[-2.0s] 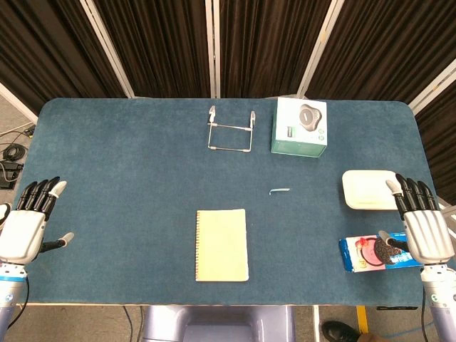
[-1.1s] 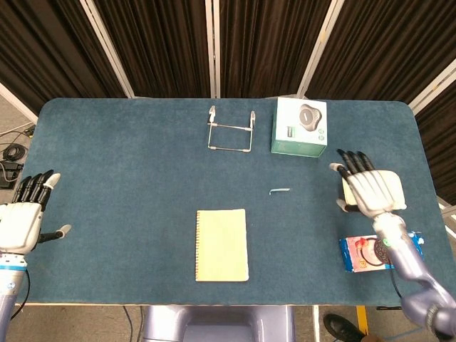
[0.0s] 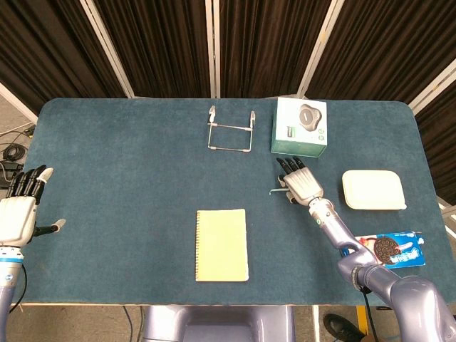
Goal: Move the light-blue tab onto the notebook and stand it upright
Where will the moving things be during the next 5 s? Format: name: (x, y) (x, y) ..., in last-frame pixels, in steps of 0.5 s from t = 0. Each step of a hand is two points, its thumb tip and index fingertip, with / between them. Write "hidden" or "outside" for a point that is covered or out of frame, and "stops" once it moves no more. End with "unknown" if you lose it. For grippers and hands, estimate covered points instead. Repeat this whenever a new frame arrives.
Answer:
light-blue tab: (280, 190) (279, 192) (273, 196) (244, 221) (237, 235) (229, 232) stops
left robot hand: (65, 220)/(52, 169) (65, 219)/(51, 168) (68, 222)/(56, 170) (70, 224)/(58, 172) (71, 224)/(59, 172) (71, 224)/(59, 172) (94, 219)/(95, 175) (155, 221)/(169, 209) (196, 235)/(212, 229) (215, 242)/(229, 239) (216, 243)/(230, 239)
right robot hand: (287, 192)/(284, 186) (287, 192)/(285, 189) (279, 193)/(276, 190) (247, 218)/(240, 214) (237, 230)/(227, 224) (232, 232)/(213, 217) (300, 216)/(275, 179) (354, 223)/(353, 175) (370, 222)/(377, 172) (373, 220)/(383, 170) (373, 219)/(384, 168)

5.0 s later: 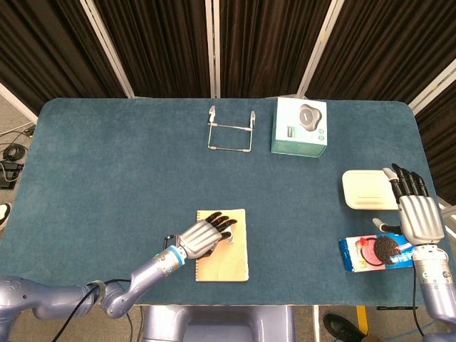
light-blue tab: (229, 233) (231, 239) stops
left robot hand: (216, 243)/(230, 239) (217, 249)/(233, 245) (219, 251)/(235, 247) (222, 252)/(236, 247) (221, 251)/(236, 245) (220, 251)/(234, 245) (217, 254)/(232, 248) (220, 254)/(234, 249) (223, 255)/(237, 249) (225, 254)/(239, 247) (199, 216)/(222, 191)

